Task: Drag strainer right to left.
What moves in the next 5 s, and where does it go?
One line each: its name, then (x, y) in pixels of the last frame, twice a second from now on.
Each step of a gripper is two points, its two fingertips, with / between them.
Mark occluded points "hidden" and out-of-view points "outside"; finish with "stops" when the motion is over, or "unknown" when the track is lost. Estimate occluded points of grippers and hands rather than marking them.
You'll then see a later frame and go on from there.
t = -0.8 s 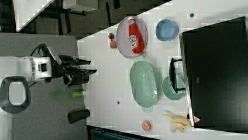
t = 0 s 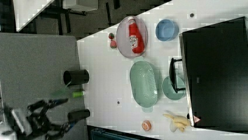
green oval strainer: (144, 84) (144, 84) (144, 84) (143, 84) (142, 84) (141, 85) (136, 85) (128, 85) (120, 84) (115, 85) (111, 84)
black robot gripper: (68, 99)/(76, 122) (97, 89)/(103, 108) (125, 78)/(130, 95) (138, 74)/(142, 90) (139, 75)/(142, 90) (141, 76)/(143, 91) (136, 77)/(138, 91) (127, 77)/(129, 91) (118, 77)/(120, 90) (115, 78)/(116, 90) (110, 77)/(112, 89)

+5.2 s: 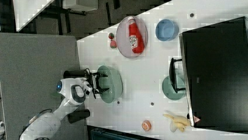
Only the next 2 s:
green oval strainer: (110, 84) (106, 85) (105, 86) stops
black robot gripper: (108, 76)/(110, 89) (107, 79)/(109, 91) (101, 79)/(104, 91) (94, 77)/(97, 89) (89, 76)/(92, 88)

